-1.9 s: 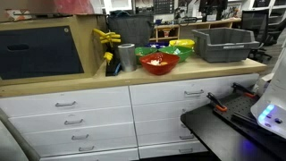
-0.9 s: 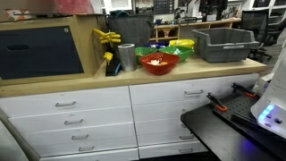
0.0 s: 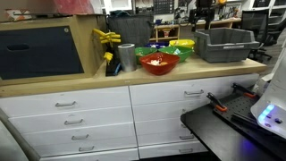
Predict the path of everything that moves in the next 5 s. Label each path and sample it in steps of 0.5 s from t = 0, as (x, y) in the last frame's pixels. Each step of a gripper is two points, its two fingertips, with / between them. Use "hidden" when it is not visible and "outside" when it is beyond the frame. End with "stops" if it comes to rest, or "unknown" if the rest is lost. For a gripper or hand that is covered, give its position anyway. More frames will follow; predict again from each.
red bowl with snacks: (160, 63) (160, 63) (160, 63) (160, 63) (160, 63) (160, 63) (160, 63) (159, 63) (159, 62) (155, 63) (150, 61)
gripper: (205, 30)/(194, 32) (191, 40)/(179, 41) (188, 44)/(176, 45) (188, 45)/(176, 47) (186, 45)/(174, 47) (185, 51)/(171, 53) (186, 54)/(172, 56) (185, 60)/(176, 61) (179, 60)/(177, 60) (174, 60)/(173, 60) (166, 55)/(164, 55)

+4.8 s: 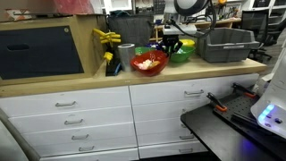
red bowl with snacks: (150, 63) (149, 58) (149, 49) (149, 40) (151, 31) (152, 22) (163, 17) (176, 12) (185, 8) (195, 6) (206, 3)
gripper: (169, 59)/(167, 59) (166, 49)/(164, 49) (167, 44)/(166, 44) (167, 36)/(165, 35) (166, 20)/(164, 20) (168, 13)/(167, 13) (180, 8)/(178, 8) (193, 0)/(191, 0) outside outside outside

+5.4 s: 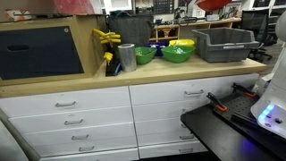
red bowl with snacks: (214, 1) (227, 1) (231, 1) (234, 1) (237, 1) (235, 1) (230, 3) (234, 2) (233, 8) (223, 29) (220, 40)

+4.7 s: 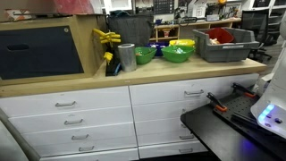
gripper: outside outside outside outside/(214, 1) outside/(214, 1) outside/(214, 1) outside/(215, 2) (234, 3)/(220, 9) (234, 6)/(222, 12) (233, 13)/(222, 19) (229, 20)/(220, 26)

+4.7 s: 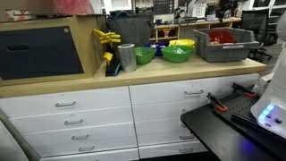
red bowl with snacks: (221, 40) (221, 40) (221, 40) (221, 40) (221, 40) (221, 41) (221, 42) (219, 41) (215, 35) (212, 24) (214, 15)
gripper: (232, 16)/(222, 22) (228, 22)/(219, 27) (227, 24)/(220, 29) (227, 25)/(222, 29) (225, 29)/(220, 33) (225, 32)/(221, 35) (225, 34)/(224, 35) (224, 33)/(223, 34) (220, 26)/(220, 27) (218, 12)/(218, 13) (221, 1)/(221, 2)

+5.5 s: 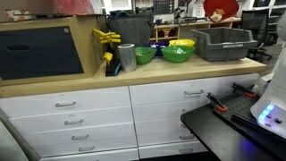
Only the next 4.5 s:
red bowl with snacks: (221, 8) (228, 8) (228, 11) (228, 14) (231, 16) (234, 19) (231, 18) (226, 16) (222, 13) (219, 11)
gripper: outside outside outside outside outside (245, 2)/(244, 2) (245, 5)/(245, 5) outside outside outside

